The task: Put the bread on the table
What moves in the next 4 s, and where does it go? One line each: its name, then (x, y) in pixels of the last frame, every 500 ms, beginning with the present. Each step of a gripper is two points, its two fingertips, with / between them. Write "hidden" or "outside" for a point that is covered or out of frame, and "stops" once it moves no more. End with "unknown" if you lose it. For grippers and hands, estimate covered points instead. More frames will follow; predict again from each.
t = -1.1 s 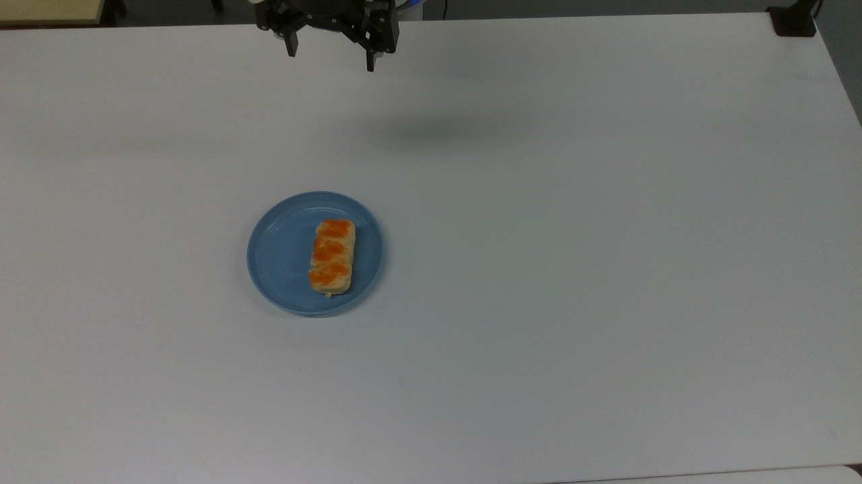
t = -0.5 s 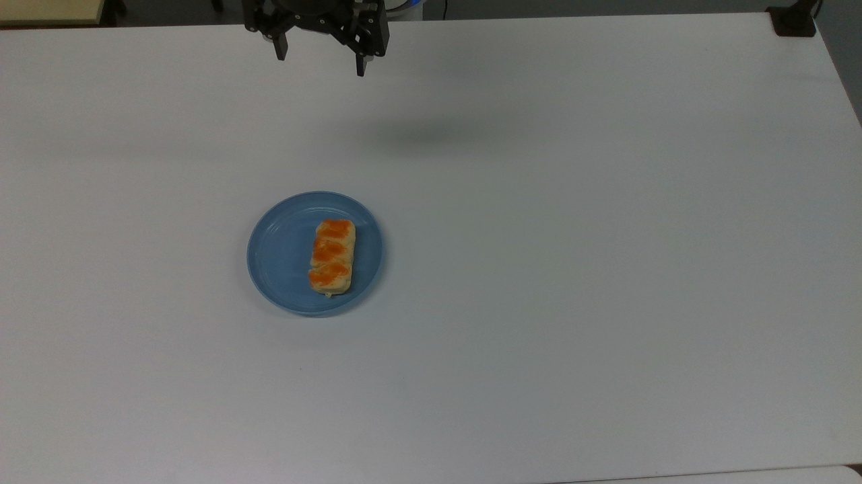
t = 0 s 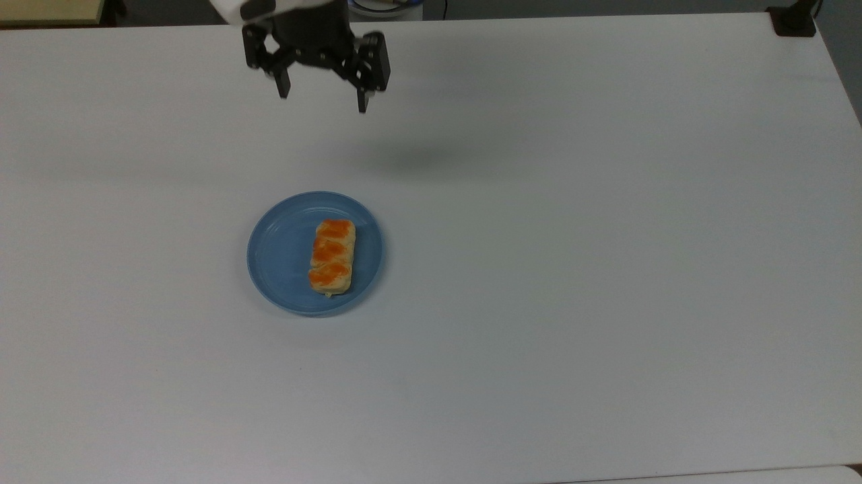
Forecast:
toy bread loaf: (333, 257) (333, 257) (331, 257) (312, 242) (208, 169) (135, 121) (117, 113) stops
gripper: (288, 96)/(359, 108) (295, 225)/(355, 239) (302, 249)/(354, 260) (313, 252)/(333, 256) (192, 160)/(217, 162) (113, 109)/(138, 110) (86, 112)/(134, 113) (86, 66)/(153, 75) (226, 41)/(299, 50)

